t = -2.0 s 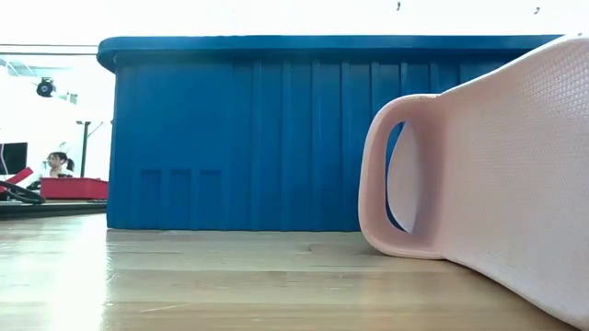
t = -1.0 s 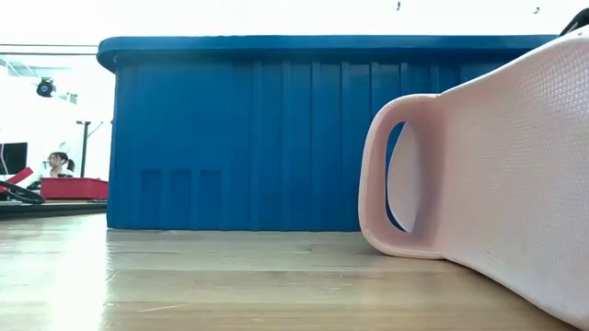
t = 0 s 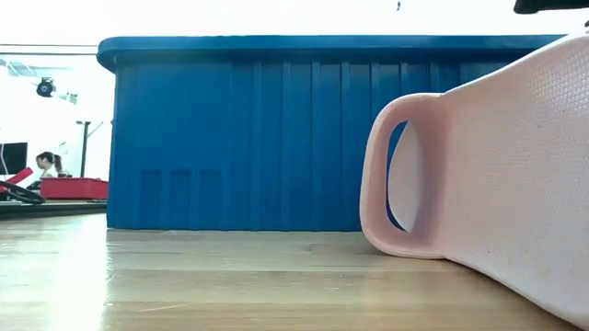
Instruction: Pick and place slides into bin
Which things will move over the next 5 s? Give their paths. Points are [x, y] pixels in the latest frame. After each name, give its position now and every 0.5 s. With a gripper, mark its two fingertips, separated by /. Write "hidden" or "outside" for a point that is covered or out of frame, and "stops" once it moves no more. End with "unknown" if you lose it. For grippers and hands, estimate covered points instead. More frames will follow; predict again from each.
pink slide sandal: hidden hidden [477, 44] [390, 3] hidden [358, 17] [379, 31] hidden hidden hidden hidden
right gripper: outside outside outside outside outside outside [354, 59]/[364, 60] [337, 113]/[346, 113] [333, 126]/[343, 126] [329, 138]/[339, 138] [331, 149]/[340, 149]

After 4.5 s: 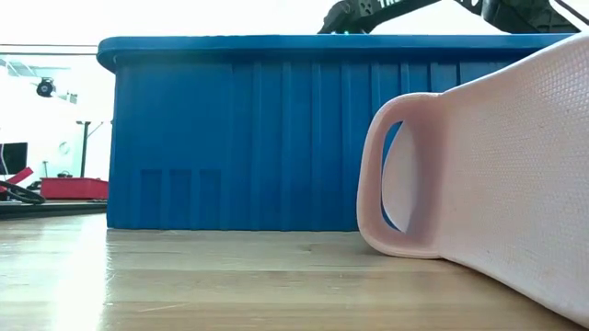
right gripper: [329, 138]/[339, 138] [331, 149]/[340, 149] [328, 156]/[346, 156] [323, 147]/[354, 148] [322, 133]/[355, 136] outside outside outside outside outside outside

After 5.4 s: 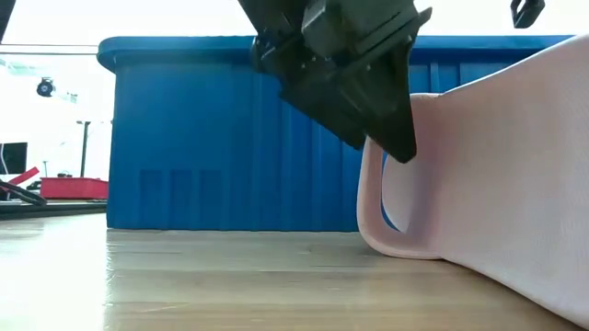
pink slide sandal: [495, 174] [398, 131] hidden hidden [324, 7] hidden hidden hidden hidden hidden hidden
left gripper: [370, 153]/[408, 160] outside outside outside outside [339, 72]/[346, 72] [347, 95]/[354, 95] [356, 124]/[364, 124] [366, 141]/[373, 141] [371, 112]/[378, 112] [375, 81]/[383, 81]

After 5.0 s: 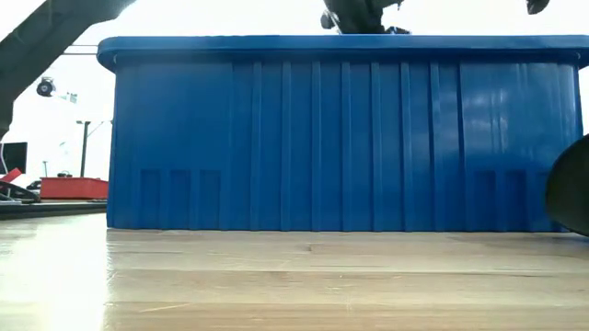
pink slide sandal: hidden [389, 20] [391, 12] [392, 7] hidden hidden hidden hidden hidden hidden hidden
left gripper: [375, 81]/[383, 81] [378, 9]/[386, 9] [379, 2]/[387, 2] outside outside outside outside outside outside outside outside

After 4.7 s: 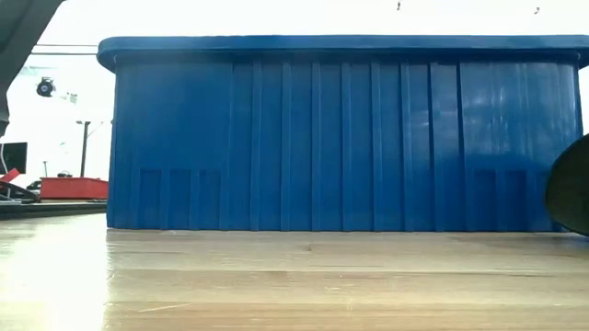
pink slide sandal: hidden hidden [344, 7] [342, 8] [338, 10] [332, 11] [335, 11] [348, 23] [362, 43] hidden hidden
right gripper: outside outside outside outside outside outside outside outside [385, 39]/[392, 41] [383, 60]/[390, 63] [380, 96]/[387, 98]

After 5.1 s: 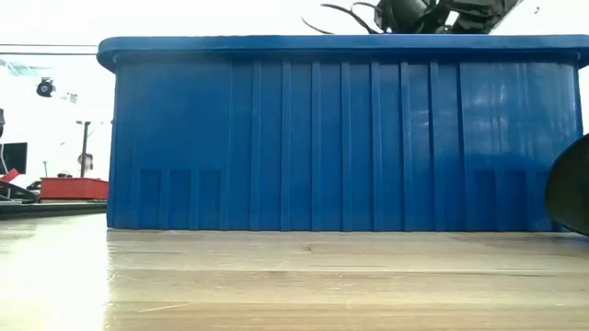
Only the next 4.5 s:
right gripper: [379, 103]/[387, 105] [364, 136]/[372, 138] [353, 132]/[362, 134] [337, 153]/[350, 156] [325, 132]/[349, 140] [340, 87]/[359, 97] [348, 18]/[362, 32] outside outside outside

